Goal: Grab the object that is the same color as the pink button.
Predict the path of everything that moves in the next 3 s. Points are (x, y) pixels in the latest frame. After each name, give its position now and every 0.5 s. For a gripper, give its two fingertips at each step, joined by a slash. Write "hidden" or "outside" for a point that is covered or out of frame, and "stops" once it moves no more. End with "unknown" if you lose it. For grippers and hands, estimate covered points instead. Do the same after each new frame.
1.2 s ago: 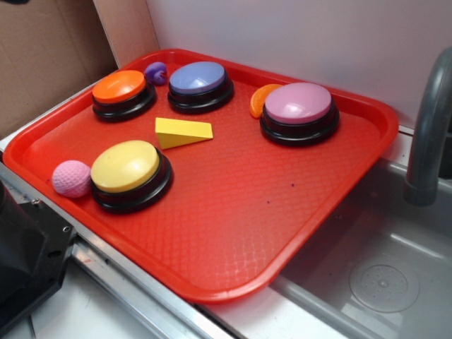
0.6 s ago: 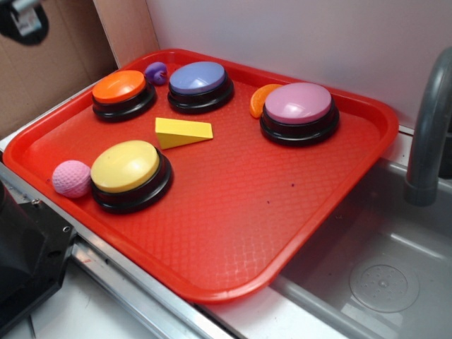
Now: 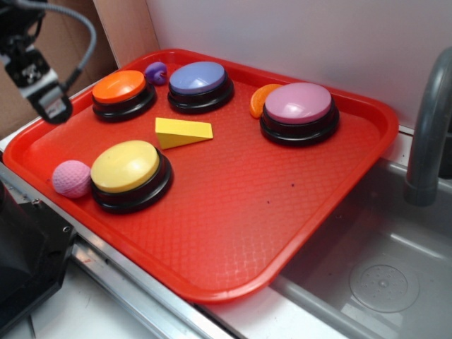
pink golf ball: (72, 179) (72, 179) (73, 180) (75, 172) (81, 129) (88, 85) (92, 59)
robot's right gripper: (47, 85)/(67, 107) (52, 121)/(65, 148) (61, 157)/(69, 185) (72, 171)/(75, 194) (73, 175)/(77, 190) (78, 121)/(88, 132) (107, 25)/(123, 31)

